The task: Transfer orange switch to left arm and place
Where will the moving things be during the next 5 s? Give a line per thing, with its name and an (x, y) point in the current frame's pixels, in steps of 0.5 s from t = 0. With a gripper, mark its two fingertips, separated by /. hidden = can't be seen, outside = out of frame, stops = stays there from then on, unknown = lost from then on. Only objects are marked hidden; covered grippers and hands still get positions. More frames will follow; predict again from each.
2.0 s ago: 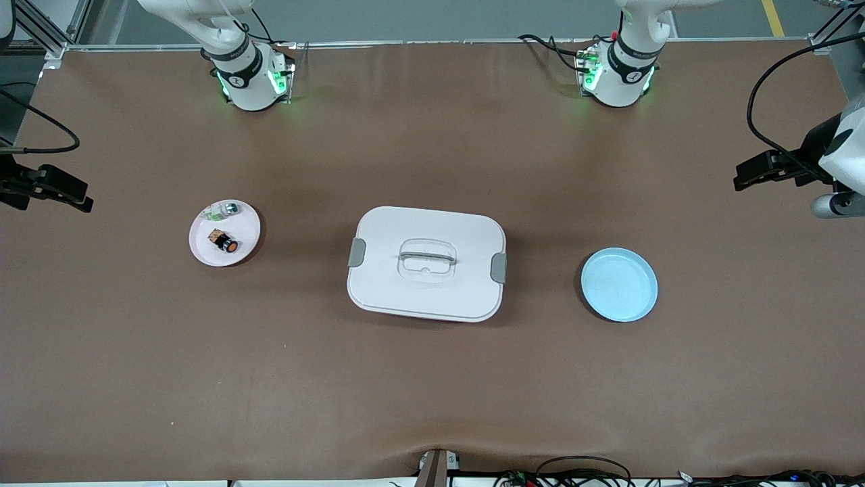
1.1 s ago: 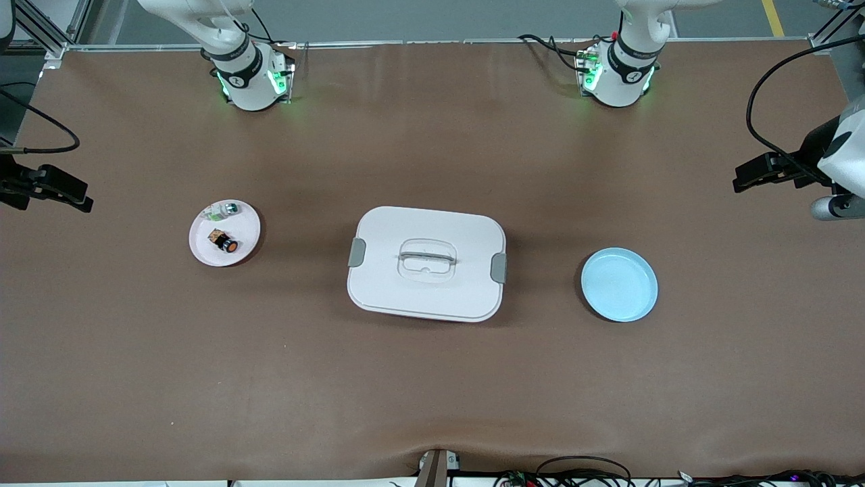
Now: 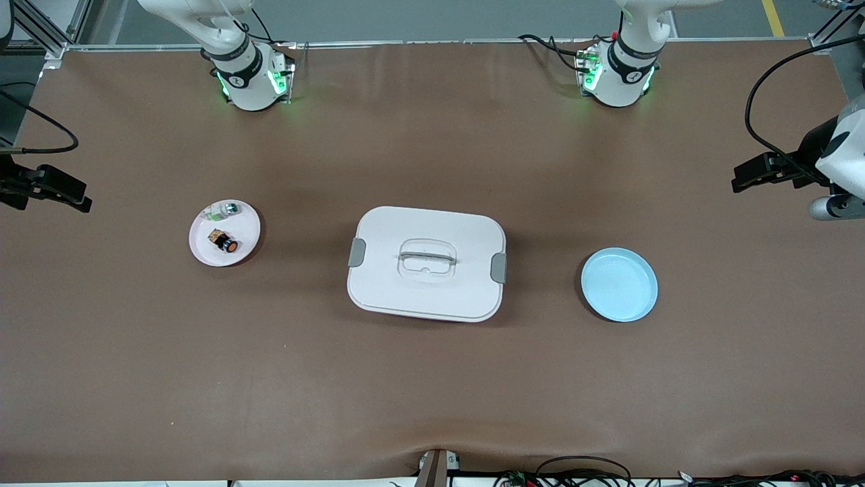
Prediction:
robot's right gripper: (27, 204)/(86, 207) (27, 204)/(86, 207) (27, 204)/(86, 207) (27, 204)/(86, 207) (28, 204)/(87, 206) (28, 204)/(87, 206) (29, 204)/(88, 206) (29, 204)/(88, 206) (30, 204)/(89, 206) (37, 196)/(95, 198) (77, 186)/(129, 192)

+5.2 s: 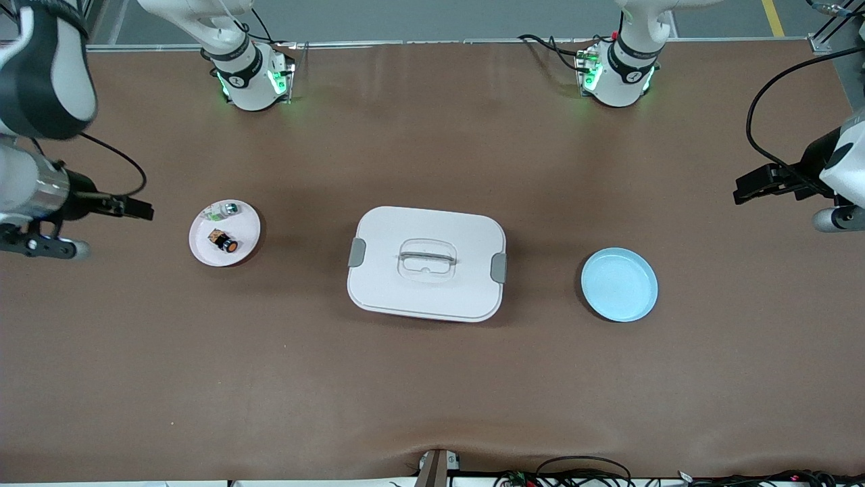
orange and black switch: (223, 241) (223, 241) (223, 241) (223, 241) (223, 241) (223, 241) (223, 241) (217, 236) (205, 226) (193, 216) (208, 194)
robot's left gripper: (738, 199)/(794, 195) (739, 199)/(795, 195) (745, 196)/(801, 192) (751, 195)/(807, 190) (755, 192)/(812, 187) stops
robot's right gripper: (103, 209)/(150, 215) (157, 215)/(192, 229) (178, 222)/(208, 238) (190, 234)/(218, 250) (198, 234)/(225, 250) (205, 234)/(233, 249) (207, 233)/(235, 249) (211, 235)/(233, 247) (212, 235)/(233, 246) (194, 215)/(219, 227) (187, 186)/(216, 202)

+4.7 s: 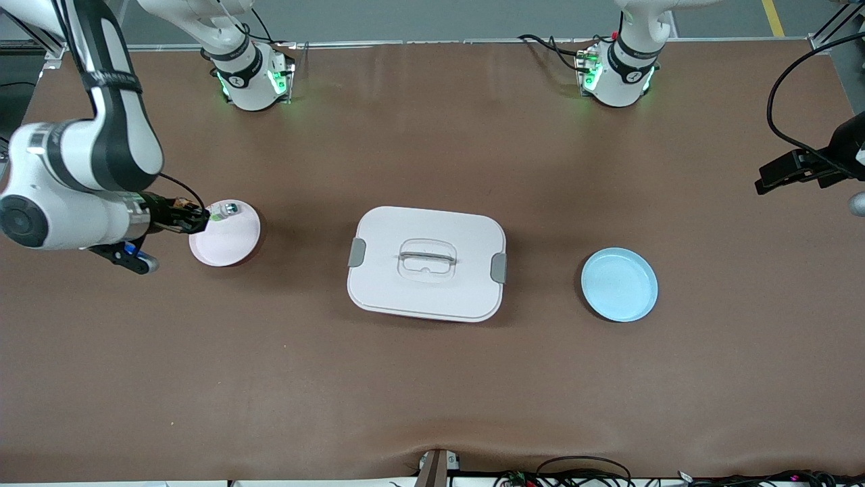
orange and black switch: (188, 212) (222, 182) (315, 150) (413, 147) (465, 156) (470, 158) stops
robot's left gripper: (760, 189)/(817, 183) (758, 189)/(815, 184) (757, 189)/(814, 184) (750, 188)/(805, 184) (740, 186)/(793, 184) (679, 171)/(724, 180) (631, 161)/(669, 178) (541, 150)/(574, 170) (474, 151)/(509, 169) (465, 158)/(495, 171) (459, 158)/(473, 165)
robot's right gripper: (178, 204)/(206, 217) (216, 170)/(244, 190) (315, 134)/(338, 162) (414, 133)/(427, 167) (469, 146)/(478, 179) stops

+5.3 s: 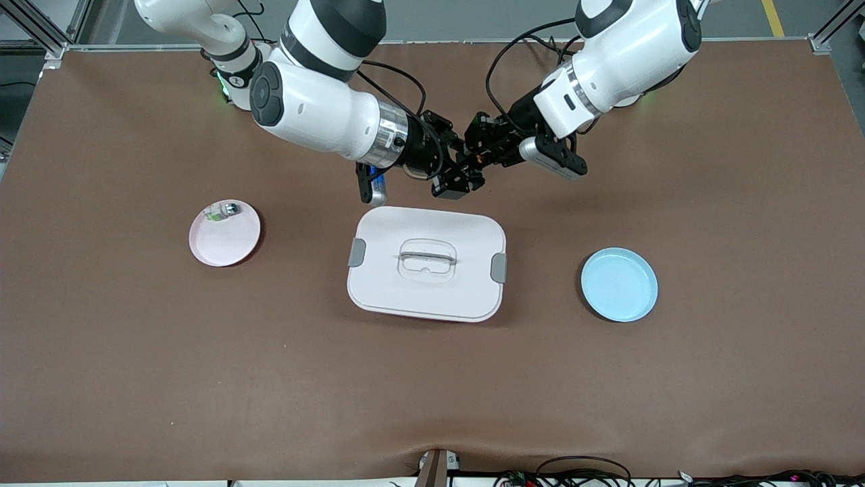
orange and black switch: (470, 160) (469, 162) (469, 164) (476, 175) (509, 199) (565, 225) (618, 242) (671, 258) (669, 267) (646, 273) (623, 279)
robot's left gripper: (458, 160)/(471, 166) (456, 162)/(469, 168) (456, 163)/(469, 169) (457, 167)/(470, 173) (493, 192)/(507, 197) (549, 221)/(563, 223) (612, 240)/(628, 240) (667, 258)/(684, 259) (685, 262)/(700, 267) (667, 267)/(678, 277) (630, 268)/(638, 281)
robot's right gripper: (470, 150)/(479, 184) (468, 152)/(477, 186) (467, 144)/(478, 187) (464, 146)/(475, 191) (403, 142)/(425, 182) (327, 148)/(356, 174) (268, 163)/(302, 177) (216, 189)/(252, 197) (199, 208)/(237, 211) (191, 215)/(230, 216) (169, 224)/(210, 221)

